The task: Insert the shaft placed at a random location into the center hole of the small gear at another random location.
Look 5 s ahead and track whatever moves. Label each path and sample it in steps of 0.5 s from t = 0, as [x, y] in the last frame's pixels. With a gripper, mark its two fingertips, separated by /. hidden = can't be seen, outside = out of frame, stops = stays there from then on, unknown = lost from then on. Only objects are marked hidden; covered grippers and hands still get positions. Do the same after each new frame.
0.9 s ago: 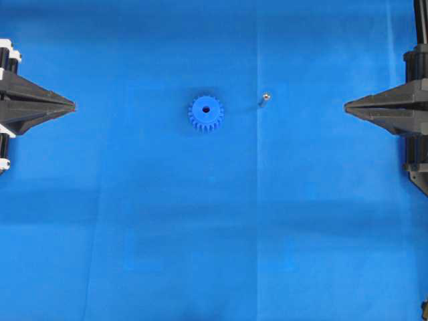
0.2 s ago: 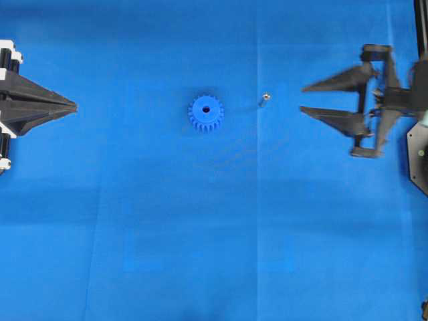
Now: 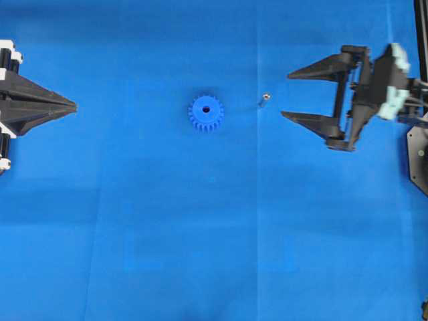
small metal shaft: [265, 100] [265, 100] [265, 100] [264, 99] [262, 92] [229, 96] [208, 101] [202, 105] [199, 107] [200, 105] [202, 101]
robot's right gripper: [283, 111]/[291, 74] [261, 109]/[272, 81] [259, 103]/[265, 89] [261, 98]/[262, 95] [258, 89]/[260, 85] [220, 96]/[221, 92] [198, 98]/[199, 94] [197, 106]/[199, 102] [196, 107]/[197, 104] [196, 99]/[197, 96] [196, 96]/[197, 92]

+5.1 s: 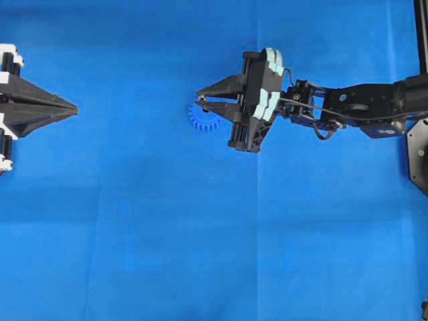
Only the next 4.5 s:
robot's right gripper: [197, 98]/[198, 94] [197, 103]/[198, 99] [201, 105]/[202, 101] [199, 105]/[200, 102] [197, 113]/[203, 96] [196, 115]/[208, 78] [201, 102]/[213, 60] [216, 107]/[227, 66] [266, 113]/[275, 70] unknown

